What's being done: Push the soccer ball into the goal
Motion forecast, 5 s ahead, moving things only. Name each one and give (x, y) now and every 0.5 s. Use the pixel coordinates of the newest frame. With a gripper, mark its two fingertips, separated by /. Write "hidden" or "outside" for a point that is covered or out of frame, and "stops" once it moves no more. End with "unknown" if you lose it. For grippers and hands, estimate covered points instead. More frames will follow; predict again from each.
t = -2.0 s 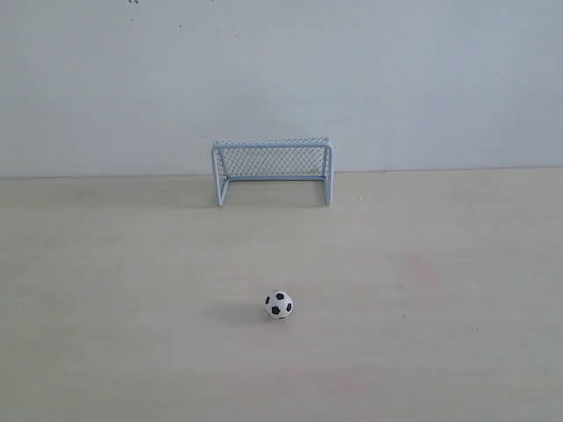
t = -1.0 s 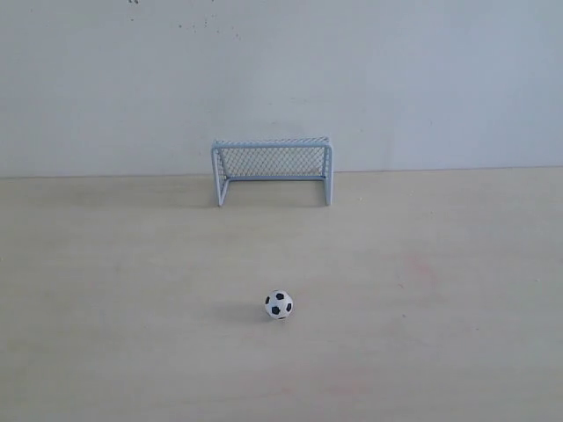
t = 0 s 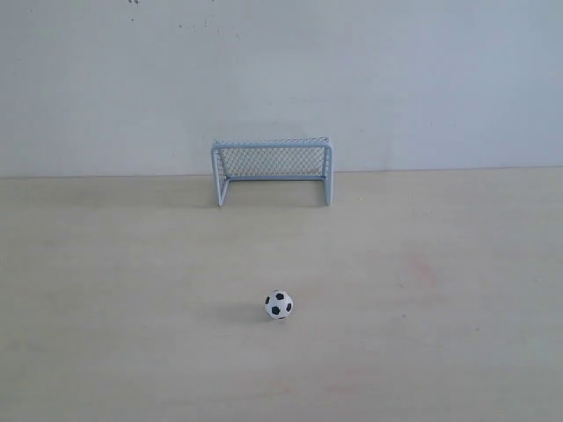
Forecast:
black and white soccer ball: (279, 304) (279, 304) (279, 304) (279, 304) (279, 304) (279, 304) (279, 304) hidden (262, 214) (262, 242) (260, 302)
robot's right gripper: outside (528, 33)/(528, 33) outside (552, 359)/(552, 359) (383, 301)/(383, 300) (298, 319)/(298, 319) (284, 343)/(284, 343) (247, 181)/(247, 180) (291, 286)/(291, 286) (355, 345)/(355, 345) (394, 397)/(395, 397)

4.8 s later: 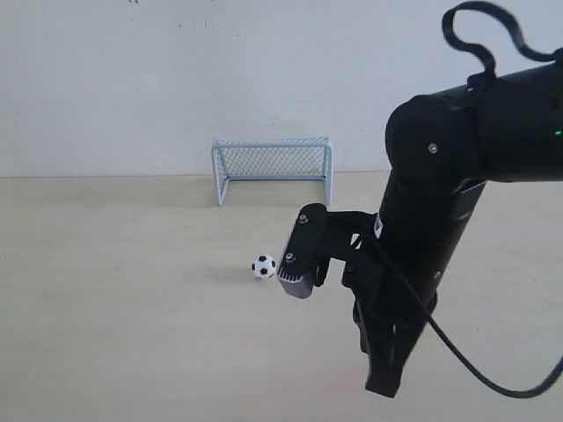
black and white soccer ball: (263, 266) (256, 354) (252, 407) hidden hidden hidden hidden hidden hidden hidden hidden
robot's right gripper: (369, 346)/(369, 345) (377, 411)/(377, 410) (369, 410)/(369, 410) (353, 216)/(353, 216) outside outside stops

